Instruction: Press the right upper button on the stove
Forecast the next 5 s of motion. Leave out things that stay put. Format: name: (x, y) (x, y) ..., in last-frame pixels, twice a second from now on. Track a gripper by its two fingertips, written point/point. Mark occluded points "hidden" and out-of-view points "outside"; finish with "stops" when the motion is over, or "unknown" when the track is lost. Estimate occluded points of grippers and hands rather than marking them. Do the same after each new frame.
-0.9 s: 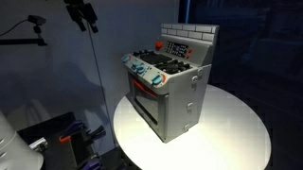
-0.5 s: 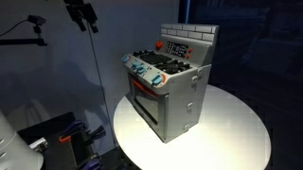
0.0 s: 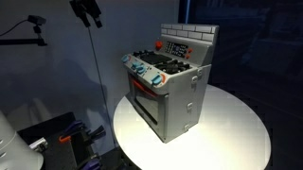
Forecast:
gripper: (100, 28)/(89, 28) (111, 16)/(102, 17) (132, 12)/(123, 14) (151, 18)/(144, 20) (160, 27)/(153, 28) (160, 29)/(153, 29) (160, 29)/(154, 29) (172, 28)/(166, 27) (182, 38)/(177, 35) (187, 46)/(182, 41) (190, 49)/(185, 44)

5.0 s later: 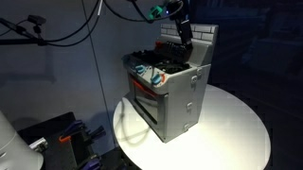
gripper: (190, 49)/(185, 44) (190, 52)/(186, 47) (192, 54)/(187, 49) (193, 56)/(188, 50) (193, 57)/(188, 51) (194, 57)/(189, 51) (195, 57)/(190, 51) (195, 57)/(191, 51) (192, 53)/(188, 49) (180, 49)/(174, 45) (161, 40)/(154, 38)

